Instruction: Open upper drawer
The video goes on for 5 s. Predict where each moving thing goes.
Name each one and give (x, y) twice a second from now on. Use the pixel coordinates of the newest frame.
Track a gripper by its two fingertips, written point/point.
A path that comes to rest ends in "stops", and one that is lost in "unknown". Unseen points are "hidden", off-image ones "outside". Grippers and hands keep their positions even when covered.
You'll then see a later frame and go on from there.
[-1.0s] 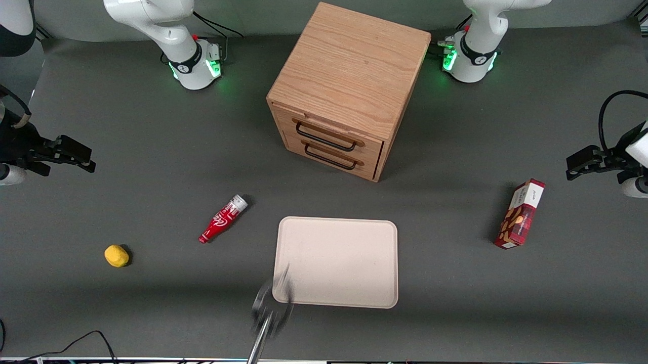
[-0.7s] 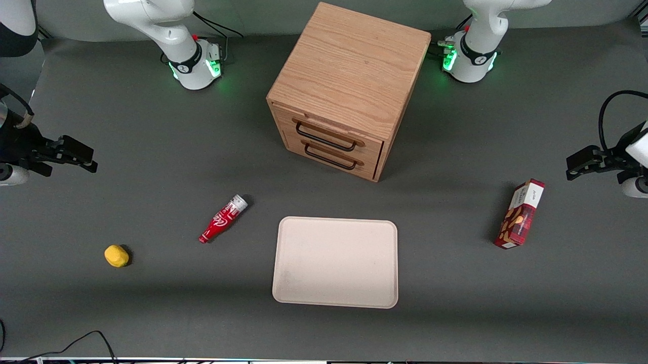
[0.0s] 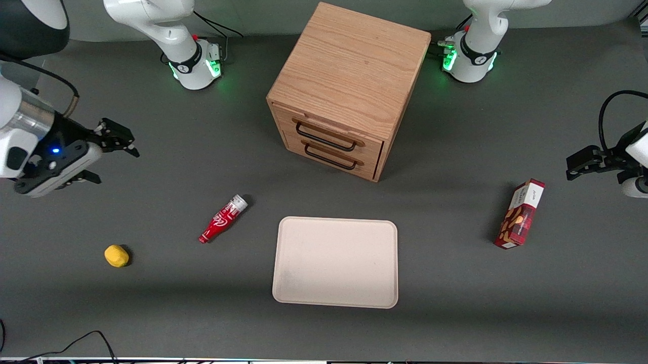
wooden upper drawer with black handle: (343, 96) (343, 96) (343, 96) (343, 96) (343, 96) (343, 96) (343, 96) (343, 96) (340, 102) (335, 116) (326, 135)
gripper: (102, 179)/(137, 155) (150, 182)/(173, 146) (211, 169)/(227, 131) (254, 162)/(273, 127) (284, 172)/(303, 140) (305, 170)/(321, 139) (313, 163)/(326, 134) (312, 168)/(326, 139) (309, 172)/(322, 143) (293, 189)/(306, 160) (277, 210)/(292, 180)

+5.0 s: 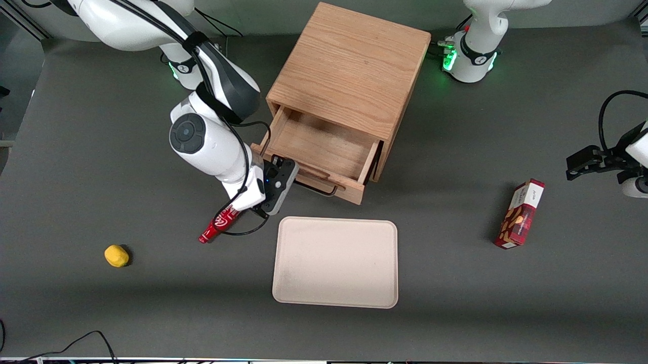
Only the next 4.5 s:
wooden upper drawer with black handle: (326, 134) (323, 142) (318, 153) (313, 165) (309, 173) stops
gripper: (277, 210)/(292, 180) (281, 222)/(297, 192) (275, 235)/(291, 205) (265, 246)/(283, 216) (254, 255)/(273, 226) (256, 253)/(275, 224) (256, 239)/(277, 208) (169, 198)/(203, 171) (70, 153)/(111, 141) (50, 144)/(89, 148)

